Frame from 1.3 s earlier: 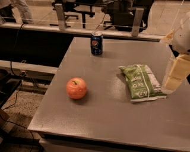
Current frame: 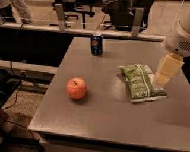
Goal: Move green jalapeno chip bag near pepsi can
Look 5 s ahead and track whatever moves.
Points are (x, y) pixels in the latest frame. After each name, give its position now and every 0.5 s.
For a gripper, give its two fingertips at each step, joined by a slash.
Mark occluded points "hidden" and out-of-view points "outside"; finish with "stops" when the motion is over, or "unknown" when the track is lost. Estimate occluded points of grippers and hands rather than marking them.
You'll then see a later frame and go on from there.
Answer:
green jalapeno chip bag: (142, 83) (142, 83) (142, 83) (142, 83) (142, 83) (142, 82) (140, 77) (134, 68) (126, 62) (120, 58) (117, 57)
robot gripper: (156, 87)/(161, 45) (149, 90)/(159, 53) (144, 93)/(155, 60) (141, 95)/(151, 66) (139, 94)/(148, 70) (140, 88)/(144, 75) (140, 80)/(141, 75) (134, 71)/(135, 67) (127, 65)/(128, 61) (120, 60)/(121, 56) (118, 59)/(119, 54)

